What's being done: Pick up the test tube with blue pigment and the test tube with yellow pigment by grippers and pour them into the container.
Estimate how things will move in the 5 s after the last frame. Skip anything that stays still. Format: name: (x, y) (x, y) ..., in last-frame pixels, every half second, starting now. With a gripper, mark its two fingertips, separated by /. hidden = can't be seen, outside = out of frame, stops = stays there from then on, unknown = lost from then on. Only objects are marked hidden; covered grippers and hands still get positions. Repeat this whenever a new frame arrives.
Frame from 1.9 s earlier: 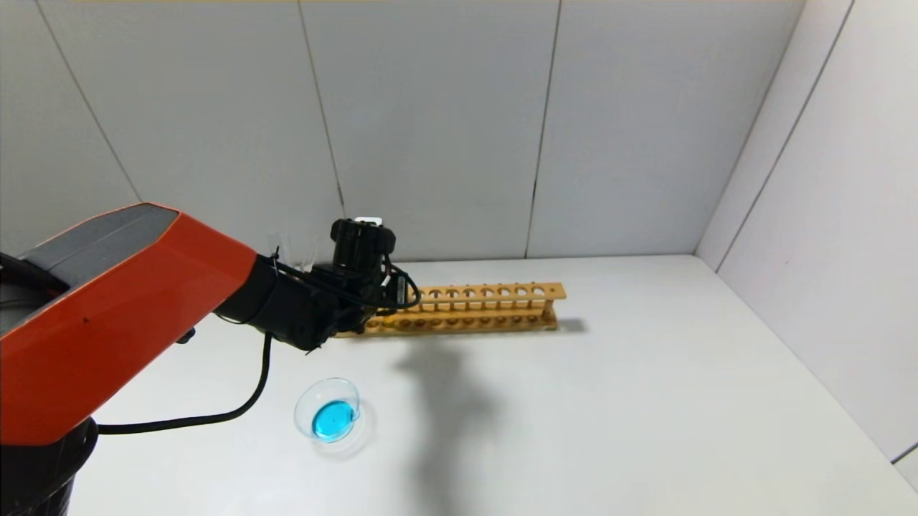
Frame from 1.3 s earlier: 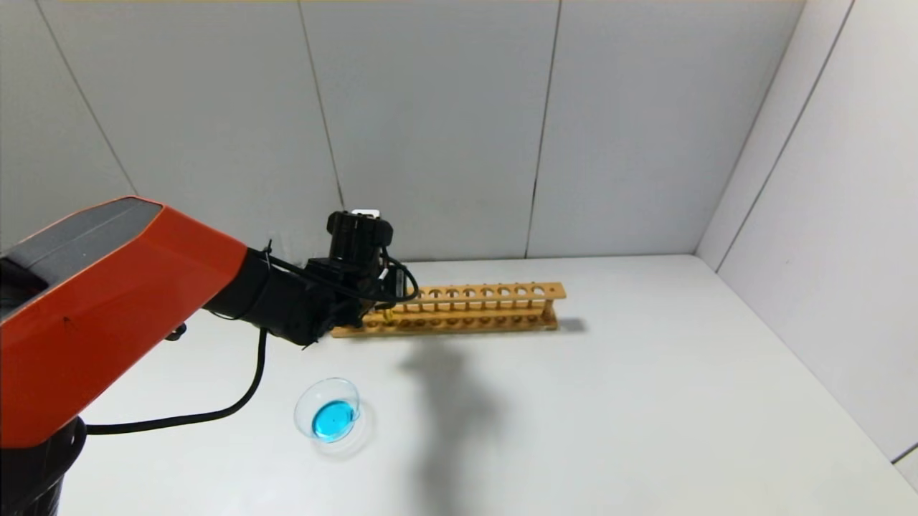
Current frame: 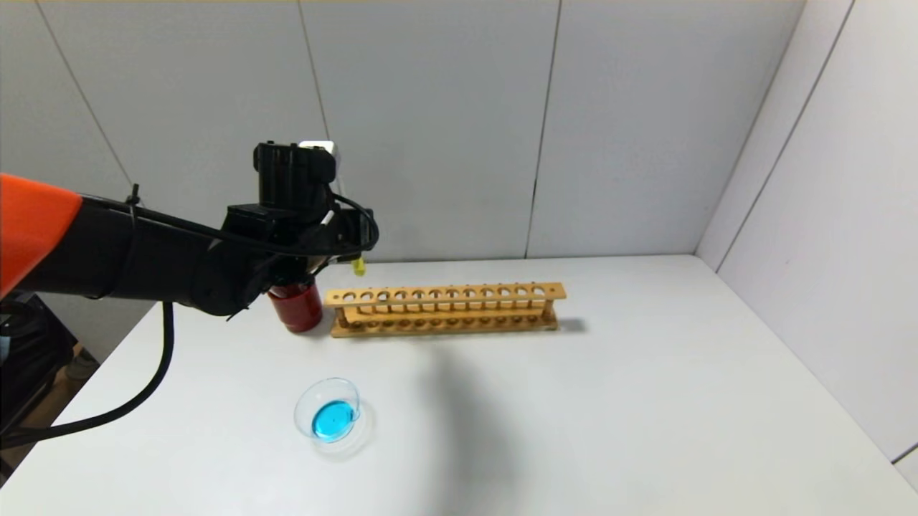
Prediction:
test tube with yellow pigment: (350, 222) (325, 244) (286, 285) (267, 305) (272, 320) (272, 338) (267, 334) (262, 334) (264, 335) stops
robot's left gripper: (345, 214)/(355, 214) (323, 231)/(333, 231) (281, 277)/(292, 279) (265, 282)/(274, 288) (283, 301)/(290, 310) (274, 329)/(277, 340) (267, 321)/(269, 332) (267, 327)/(267, 338) (277, 327)/(276, 338) stops

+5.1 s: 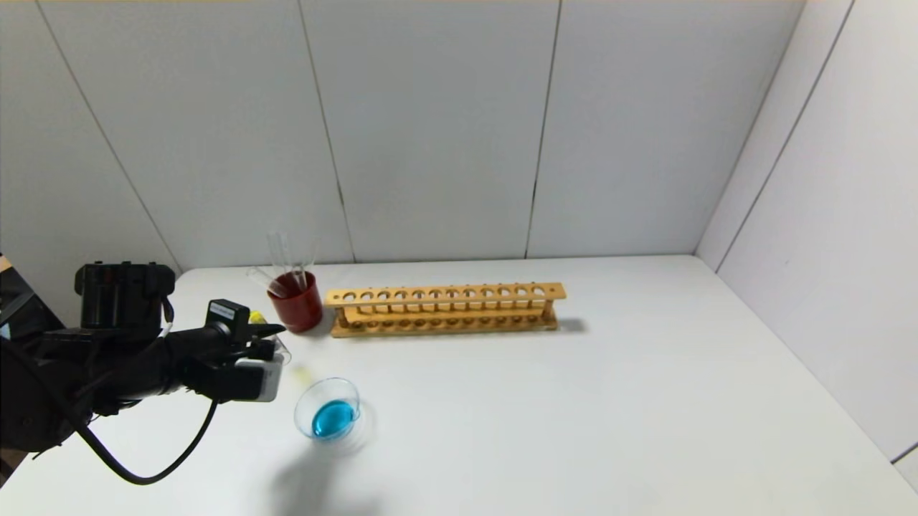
test tube with yellow pigment: (270, 337) (276, 334) (282, 332) (285, 331) (287, 332) (288, 335) (289, 337) (291, 337) (297, 338) stops
robot's left gripper: (279, 329)/(277, 339) (286, 325)/(283, 335) (290, 327)/(288, 336) (292, 323)/(290, 333) (296, 326)/(292, 336) (298, 330)/(294, 338) (298, 333)/(293, 341) (299, 332)/(294, 340) (308, 333)/(302, 340) stops

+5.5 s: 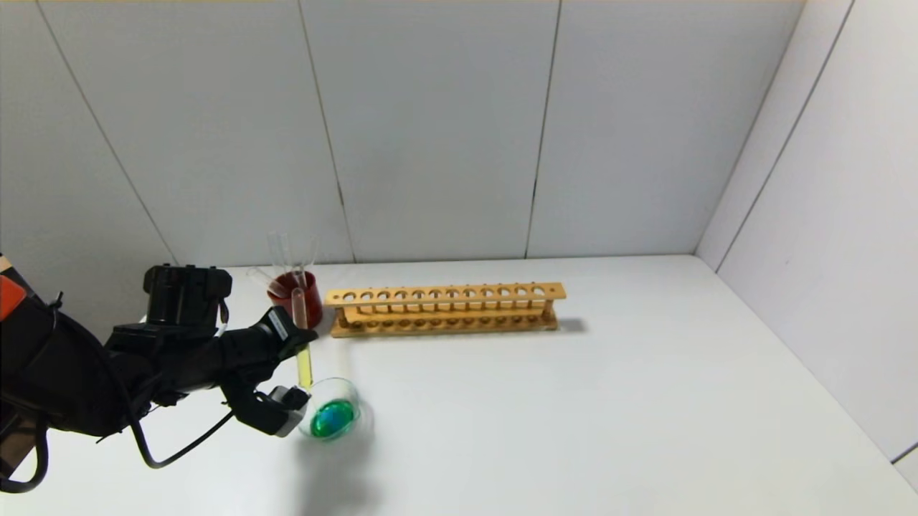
test tube with yellow pigment: (301, 338) (303, 338) (305, 336) (309, 334) (311, 331) (308, 328) (307, 325) (304, 323) stops
robot's left gripper: (312, 335)/(306, 342) (313, 336)/(307, 342) (315, 336)/(309, 343) (321, 333)/(315, 339) (320, 331)/(313, 336) (320, 327)/(313, 332) (318, 326)/(312, 331) (314, 323)/(307, 328) (311, 313)/(304, 317) (315, 316)/(308, 321) (319, 318)/(312, 323)

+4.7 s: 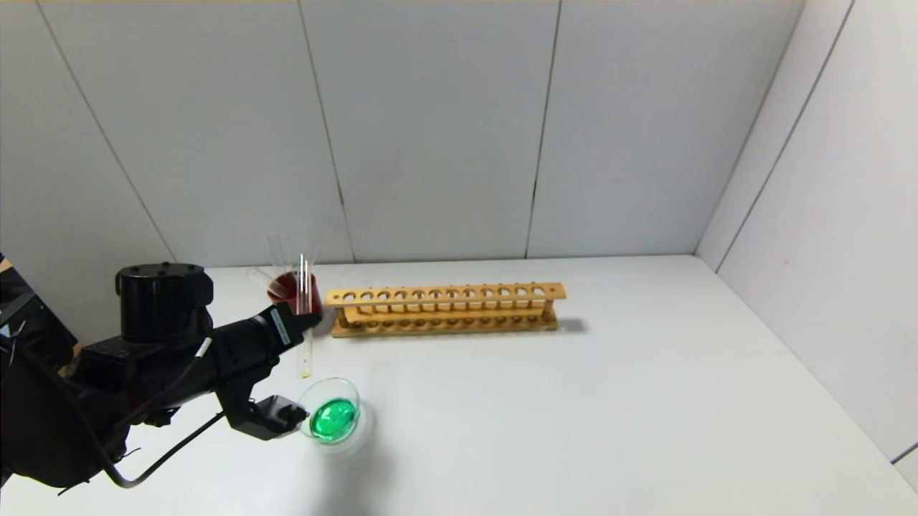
test tube with yellow pigment: (304, 317) (309, 318) (308, 310) (304, 306) (296, 305) (280, 290) (253, 246) (217, 203) (178, 198) (166, 210) (187, 225)
robot's left gripper: (315, 315)/(308, 320) (320, 319)/(313, 323) (319, 312)/(311, 316) (317, 309)/(309, 312) (311, 309)/(303, 314) (293, 286)/(291, 296) (237, 209)/(246, 217) (220, 179)/(233, 181) (156, 186)/(167, 181) (164, 204)/(173, 199) (174, 210)/(182, 204)

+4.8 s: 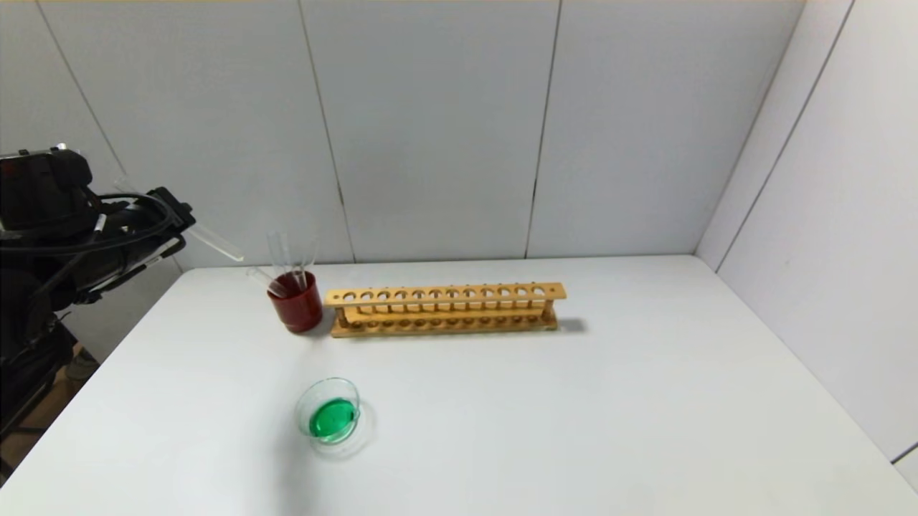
test tube with yellow pigment: (179, 219) (198, 232) (216, 246) (234, 258) (239, 261) (246, 264) (261, 264) (256, 264) (255, 265) (260, 266) (284, 278)
robot's left gripper: (175, 211)/(183, 205) (182, 220)/(190, 214) (202, 244)/(209, 238) (219, 243)/(225, 238) (225, 254)/(232, 249) (233, 253)/(240, 248) (248, 250)/(255, 245) (241, 253)/(248, 249) (242, 255)/(248, 251) (237, 257)/(250, 248) (218, 254)/(261, 227)

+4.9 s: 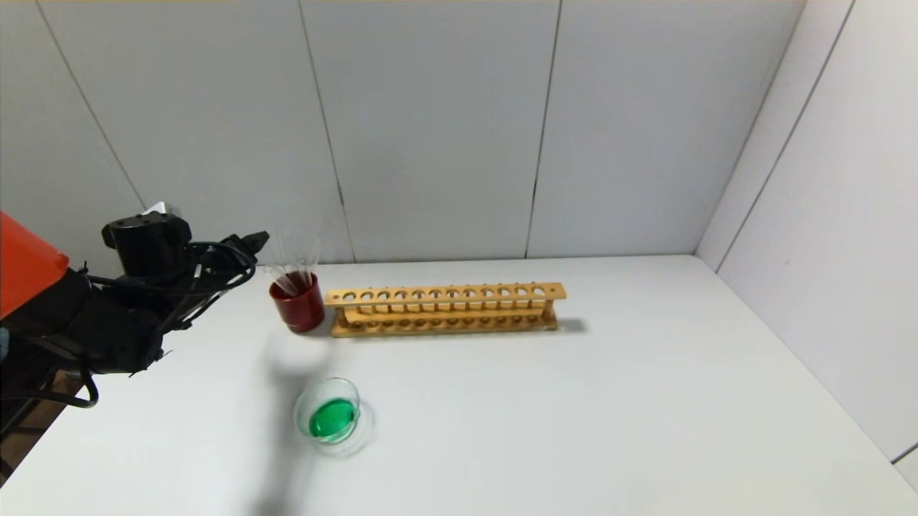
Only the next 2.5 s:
robot's left gripper: (221, 258)/(261, 232) (187, 217)/(239, 188) (32, 175)/(116, 137) outside outside outside

